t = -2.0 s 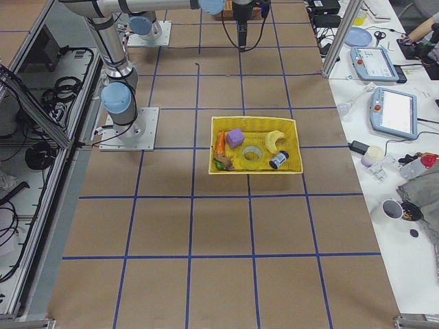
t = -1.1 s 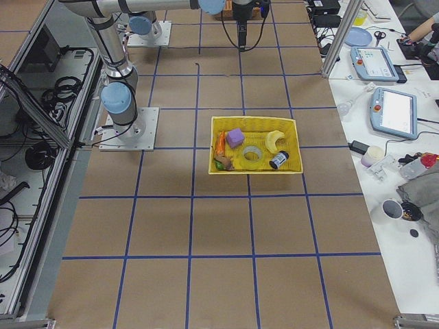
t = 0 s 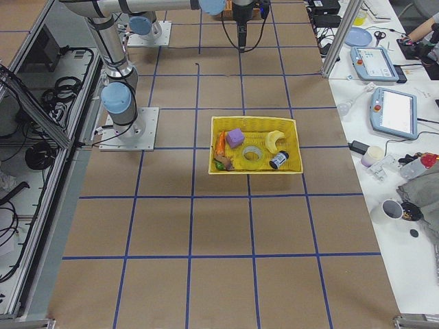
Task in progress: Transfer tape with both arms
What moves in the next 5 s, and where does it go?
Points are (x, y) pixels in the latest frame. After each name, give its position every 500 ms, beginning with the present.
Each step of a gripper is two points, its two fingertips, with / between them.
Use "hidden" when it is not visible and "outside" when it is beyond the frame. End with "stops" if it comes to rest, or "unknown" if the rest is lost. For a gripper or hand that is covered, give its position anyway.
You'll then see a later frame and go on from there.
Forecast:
yellow tape roll: (252, 157) (252, 157) (252, 157) (252, 157) (252, 157) (252, 157) (252, 157) (256, 147) (262, 133) (267, 119) (265, 84)
left gripper: (242, 53)/(242, 49) (245, 53)/(245, 49) (247, 53)/(247, 49) (257, 74)/(258, 69) (261, 101)/(264, 97) (260, 127)/(264, 126) (259, 152)/(265, 155) (264, 150)/(269, 154) (271, 138)/(275, 141) (278, 125)/(280, 128) (272, 88)/(274, 90)

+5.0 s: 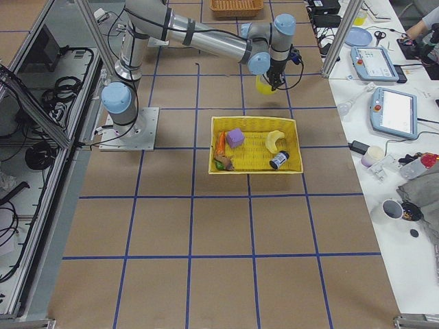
yellow tape roll: (265, 84) (260, 77) (255, 69) stops
left gripper: (272, 88)/(274, 90) (266, 81)/(268, 83) (260, 73)/(261, 75) (263, 66)/(263, 69) (266, 60)/(266, 63) (257, 55)/(257, 55) (242, 50)/(242, 47) stops

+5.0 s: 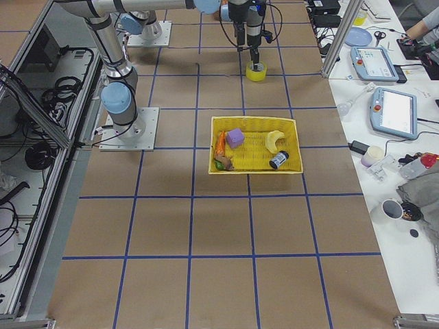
yellow tape roll: (256, 71) (259, 57) (261, 44) hidden hidden hidden hidden (231, 5) stops
right gripper: (256, 68)/(255, 64) (258, 54)/(258, 51) (260, 41)/(260, 38) outside outside outside outside outside outside outside outside

